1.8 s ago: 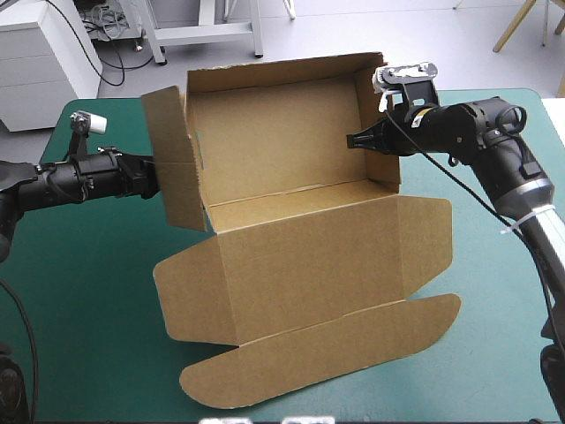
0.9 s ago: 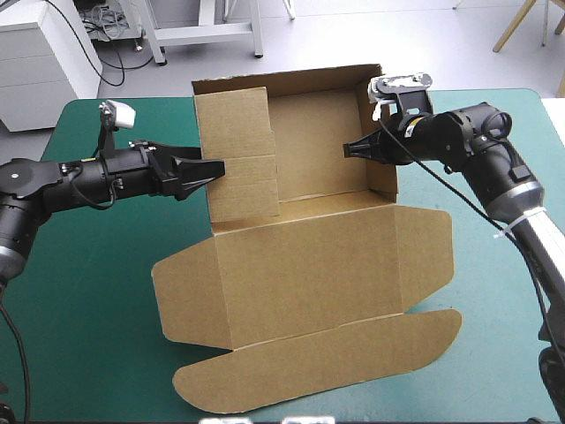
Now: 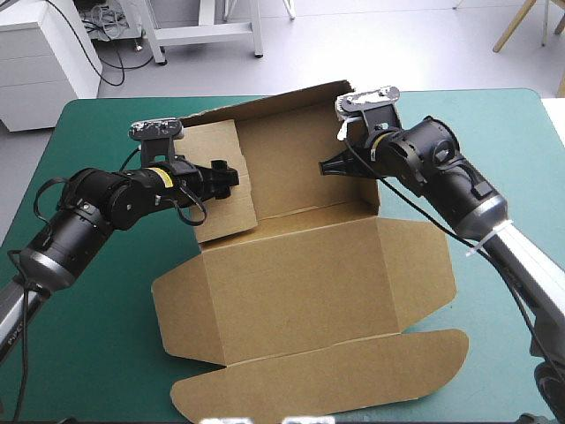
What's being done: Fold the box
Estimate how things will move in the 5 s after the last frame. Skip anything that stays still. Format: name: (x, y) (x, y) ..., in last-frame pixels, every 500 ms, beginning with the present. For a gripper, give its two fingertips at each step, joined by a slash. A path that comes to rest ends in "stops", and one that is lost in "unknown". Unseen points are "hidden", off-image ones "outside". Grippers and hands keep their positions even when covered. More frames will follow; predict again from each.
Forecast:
brown cardboard box: (300, 254) (307, 254) (307, 269) (306, 284) (307, 292) (313, 290) (313, 290) (313, 290) (313, 290) (317, 289) (351, 280)
left gripper: (235, 178)/(205, 180) (212, 183)/(203, 184) (219, 193)/(210, 194) (225, 204)/(217, 204) (234, 212)/(219, 211) (246, 219)/(212, 215) (197, 265)/(175, 240) (149, 312)/(138, 265) (120, 358)/(116, 296) (119, 382)/(117, 317) (119, 382)/(117, 317)
right gripper: (353, 166)/(362, 163) (358, 170)/(367, 167) (362, 186)/(370, 184) (365, 203)/(373, 201) (361, 213)/(379, 210) (346, 213)/(390, 206) (346, 211)/(390, 204) (347, 209)/(390, 202) (348, 210)/(387, 203) (356, 208)/(380, 203) (365, 203)/(373, 201)

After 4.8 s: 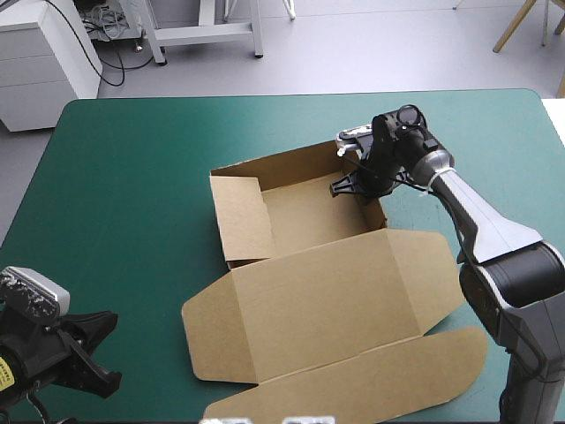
brown cardboard box: (323, 288) (384, 269) (445, 251) (491, 237) stops
left gripper: (119, 382)/(117, 317) (119, 382)/(117, 317) (119, 382)/(117, 317) (119, 381)/(116, 317) (118, 379)/(113, 315) (117, 377)/(111, 314) (118, 386)/(110, 321) (121, 406)/(111, 336) (123, 422)/(111, 348) (122, 415)/(110, 337) (130, 413)/(119, 335)
right gripper: (365, 203)/(373, 201) outside outside outside outside (427, 217)/(466, 194) (432, 257)/(466, 223) (442, 324)/(469, 268) (452, 387)/(473, 310) (456, 405)/(481, 320) (456, 405)/(481, 320)

